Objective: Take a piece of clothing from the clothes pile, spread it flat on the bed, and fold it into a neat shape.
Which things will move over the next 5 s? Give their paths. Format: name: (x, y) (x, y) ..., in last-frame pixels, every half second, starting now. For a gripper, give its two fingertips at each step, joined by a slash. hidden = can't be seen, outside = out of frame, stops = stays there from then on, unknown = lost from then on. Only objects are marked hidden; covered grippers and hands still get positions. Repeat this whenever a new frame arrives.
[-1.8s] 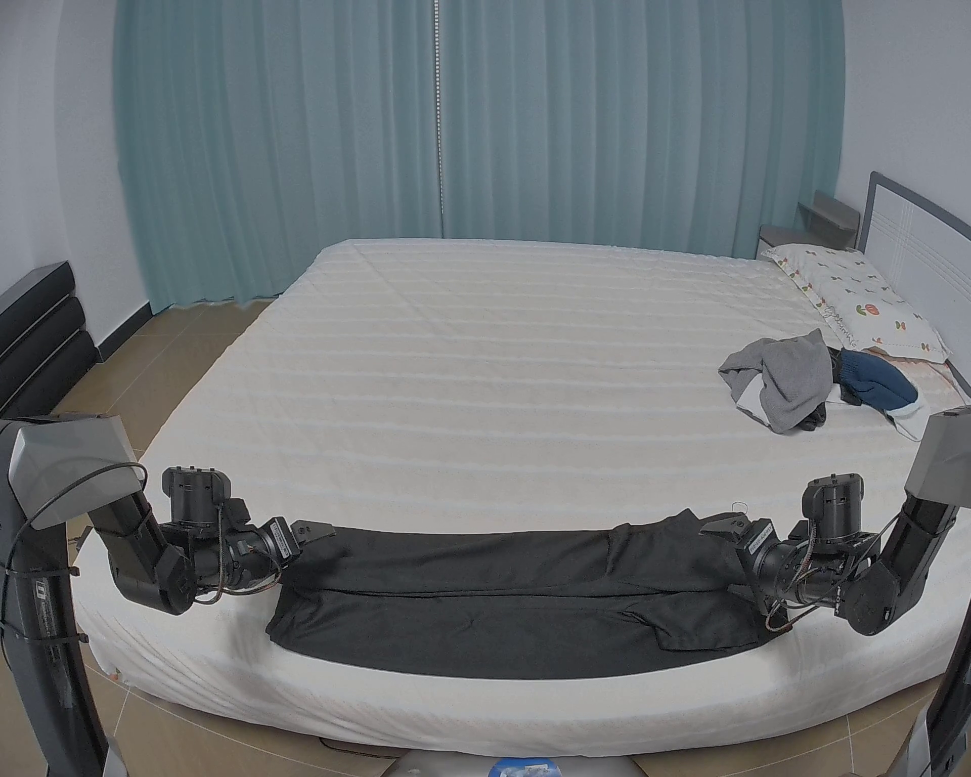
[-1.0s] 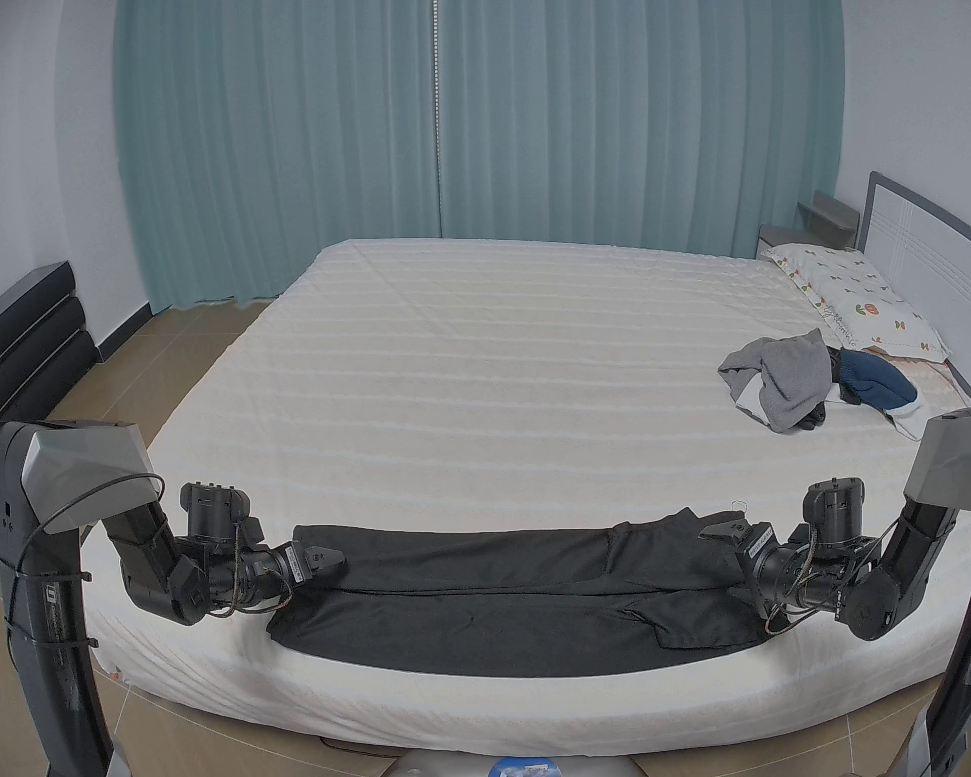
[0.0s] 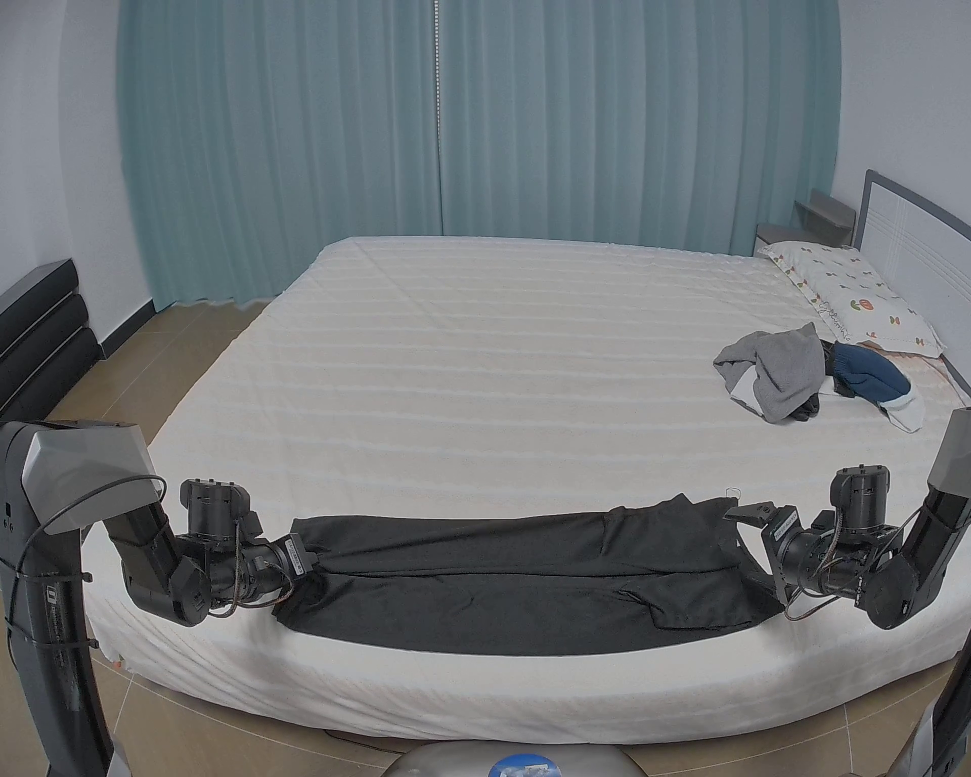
black trousers: (532, 580) (531, 574) (510, 575) (482, 576) (442, 577) (418, 582) (405, 588) (412, 588) (425, 586) (485, 586) (558, 586)
robot's left gripper: (310, 559)/(314, 557) (317, 529)/(320, 527) (335, 513)/(338, 510) (362, 502)/(367, 499) (428, 501)/(433, 498) (474, 513)/(479, 510) (452, 534)/(516, 494) (385, 538)/(433, 481) (322, 538)/(349, 475) (313, 539)/(337, 479) (315, 543)/(340, 484)
robot's right gripper: (733, 508)/(752, 567) (741, 501)/(759, 561) (759, 496)/(772, 557) (753, 508)/(767, 568) (751, 512)/(766, 572) (750, 513)/(765, 572) (745, 516)/(761, 575) (732, 524)/(753, 578) (675, 528)/(710, 574) (627, 507)/(673, 542) (601, 524)/(655, 542)

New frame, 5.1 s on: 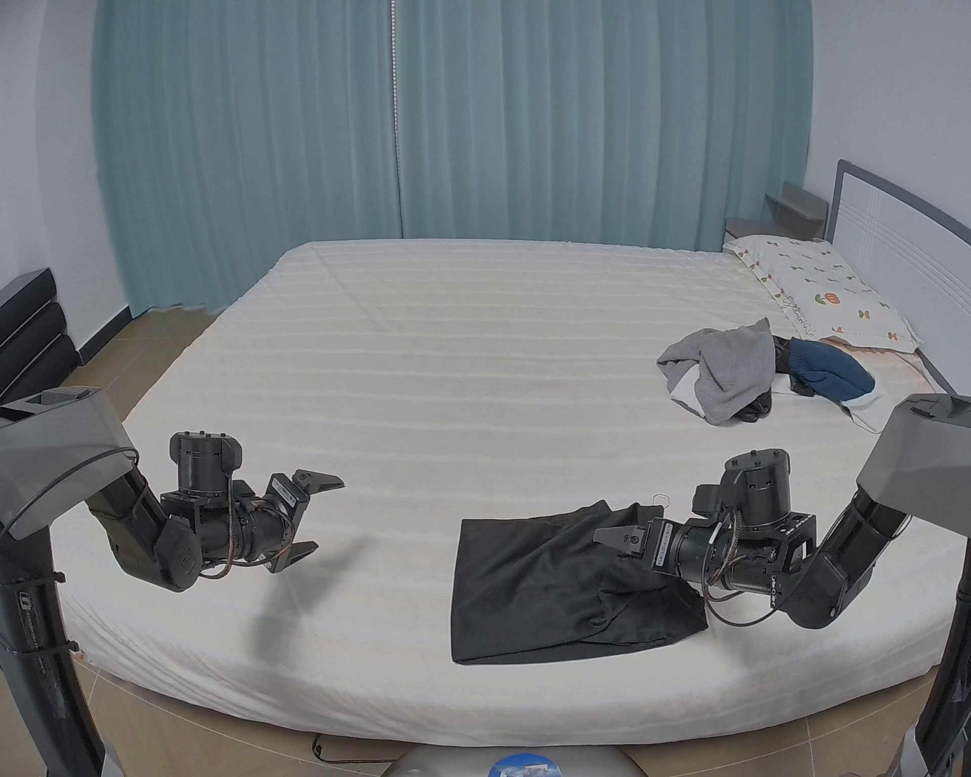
black trousers: (572, 586) (581, 589) (590, 593) (592, 593) (594, 593) (597, 592) (598, 592) (598, 591) (599, 591) (599, 590) (588, 591)
robot's right gripper: (602, 525)/(657, 539) (630, 521)/(687, 530) (635, 531)/(685, 539) (683, 554)/(686, 553) (725, 584)/(728, 583) (721, 611)/(762, 586) (704, 535)/(754, 539) (629, 523)/(674, 550) (624, 514)/(668, 543) (666, 473)/(704, 506) (684, 462)/(717, 502)

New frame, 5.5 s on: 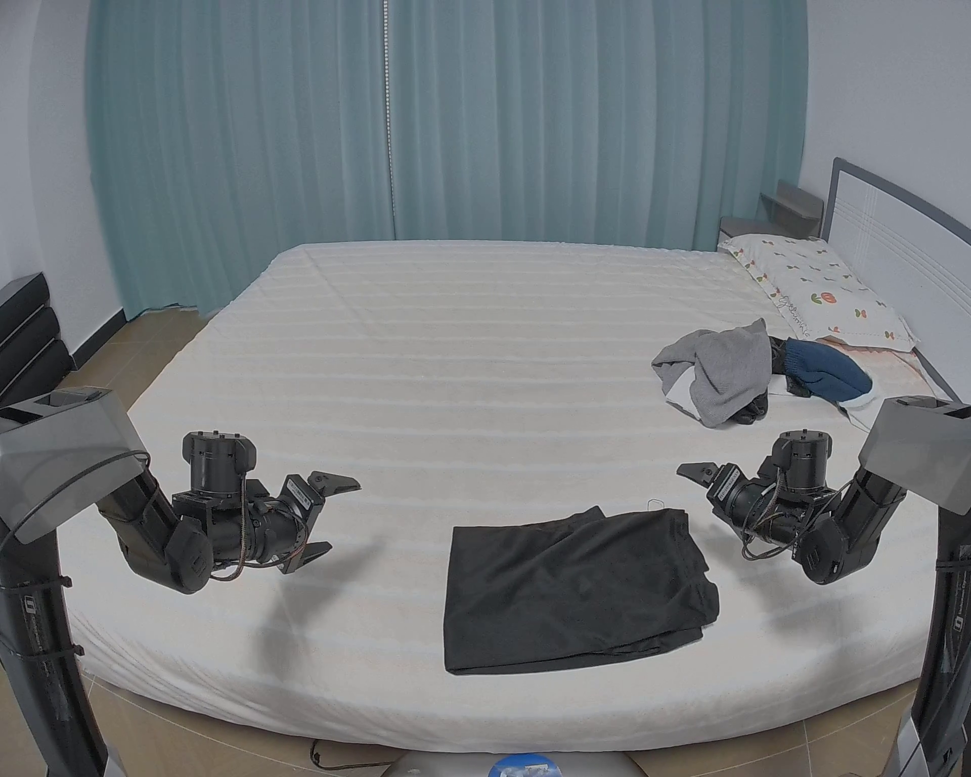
black trousers: (573, 592) (534, 596) stops
robot's left gripper: (331, 544)/(358, 486) (368, 543)/(411, 497) (395, 549)/(446, 513) (412, 540)/(426, 531) (404, 532)/(407, 530) (401, 531)/(404, 529) (398, 531)/(400, 529) (369, 542)/(414, 501) (354, 540)/(394, 496) stops
robot's right gripper: (683, 464)/(716, 504) (652, 481)/(688, 518) (642, 487)/(678, 523) (636, 484)/(673, 519) (627, 489)/(665, 522) (643, 504)/(645, 506) (650, 502)/(653, 504) (640, 506)/(678, 537) (645, 581)/(687, 596) (665, 607)/(668, 607) (684, 611)/(687, 611)

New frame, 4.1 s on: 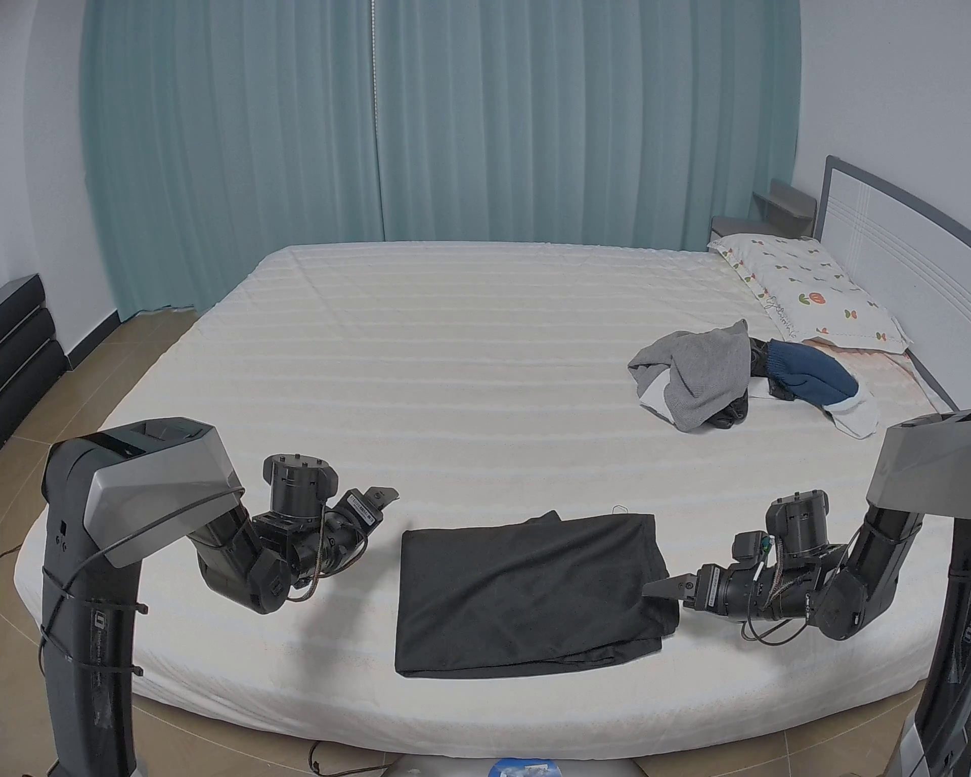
robot's left gripper: (353, 539)/(393, 495) (353, 539)/(394, 495) (353, 539)/(394, 495) (353, 539)/(394, 495) (354, 538)/(395, 494) (355, 537)/(396, 494) (367, 536)/(409, 494) (405, 544)/(453, 506) (423, 534)/(426, 532) (415, 533)/(418, 531) (414, 534)/(419, 530)
robot's right gripper: (648, 582)/(683, 595) (671, 608)/(673, 608) (684, 614)/(687, 614) (660, 578)/(704, 586) (627, 501)/(666, 536) (642, 509)/(644, 511) (654, 502)/(656, 505) (653, 502)/(655, 504) (654, 499)/(656, 501) (654, 496)/(656, 498) (645, 489)/(663, 510)

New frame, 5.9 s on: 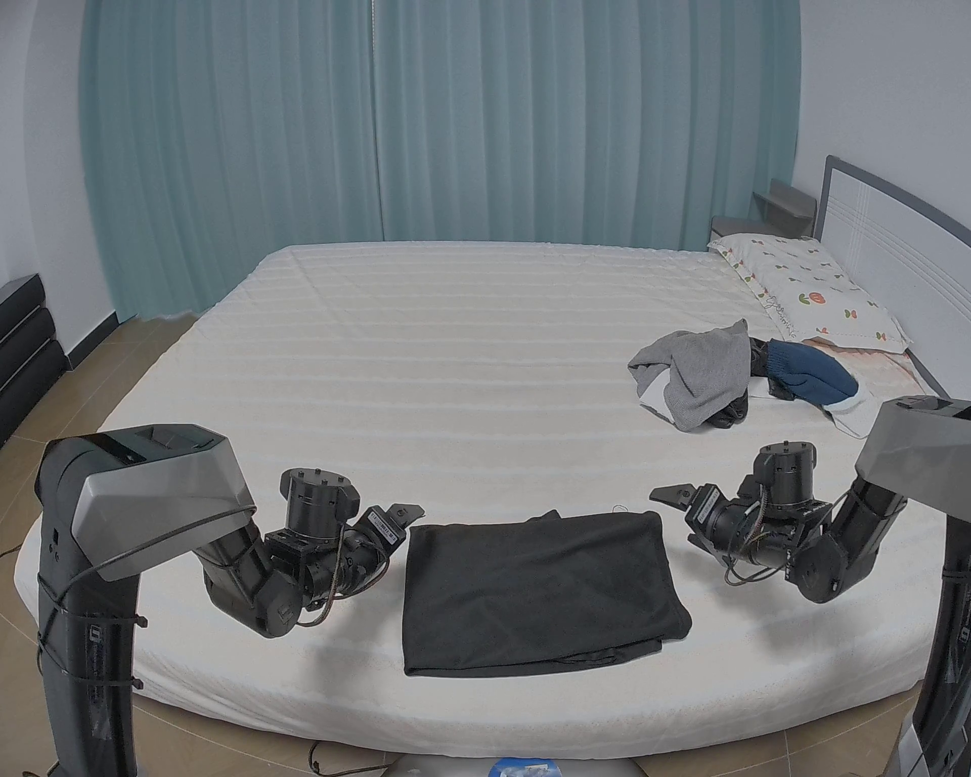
black trousers: (542, 592) (541, 583) (540, 574) (540, 571) (540, 570) (535, 569) (527, 569) (515, 569) (503, 569) (490, 569) (491, 570)
robot's left gripper: (377, 559)/(419, 512) (394, 573)/(440, 535) (403, 569)/(454, 541) (413, 566)/(450, 547) (427, 556)/(430, 554) (421, 554)/(425, 552) (405, 552)/(408, 550) (387, 544)/(390, 542) (368, 542)/(371, 540) stops
robot's right gripper: (659, 494)/(695, 536) (696, 500)/(720, 552) (699, 507)/(722, 559) (699, 509)/(721, 559) (699, 509)/(722, 560) (700, 509)/(722, 560) (699, 511)/(722, 562) stops

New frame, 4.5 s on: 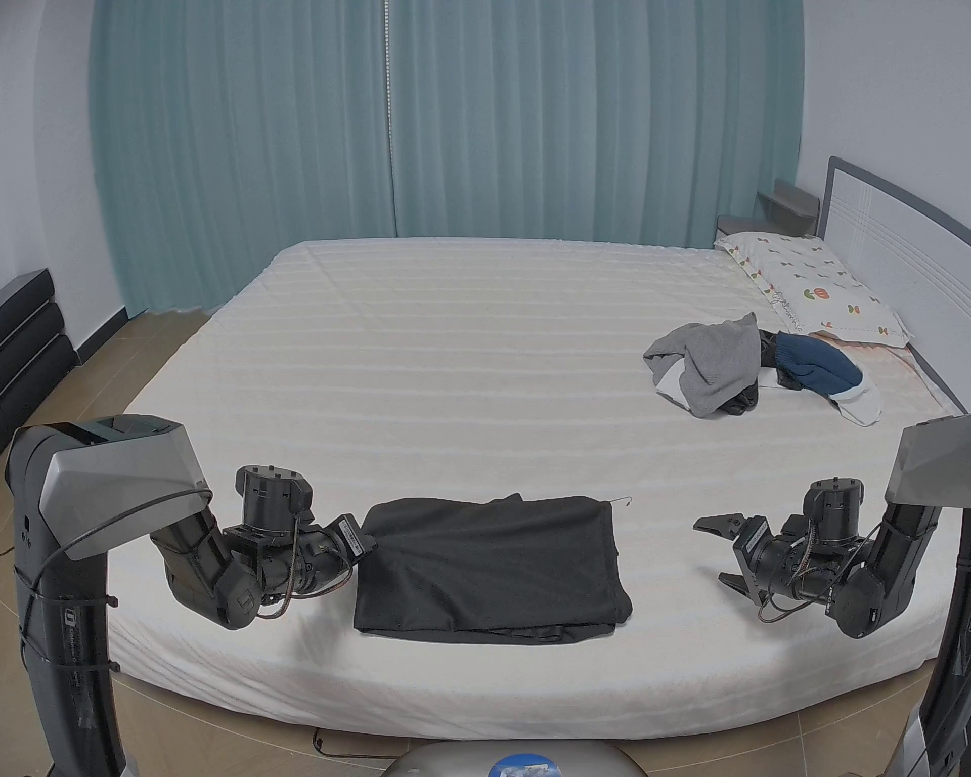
robot's left gripper: (367, 543)/(370, 541) (366, 543)/(369, 540) (366, 542)/(369, 540) (370, 546)/(373, 544) (351, 565)/(393, 538) (328, 539)/(377, 502) (284, 513)/(333, 470) (191, 458)/(242, 413) (74, 483)/(124, 460) outside/(26, 544) outside/(18, 623)
robot's right gripper: (700, 518)/(722, 569) (699, 518)/(722, 569) (700, 518)/(722, 568) (700, 517)/(722, 568) (699, 518)/(722, 568) (702, 508)/(725, 559) (739, 470)/(776, 510) (841, 413)/(878, 440) (900, 498)/(933, 493) (936, 655)/outside (943, 673)/outside

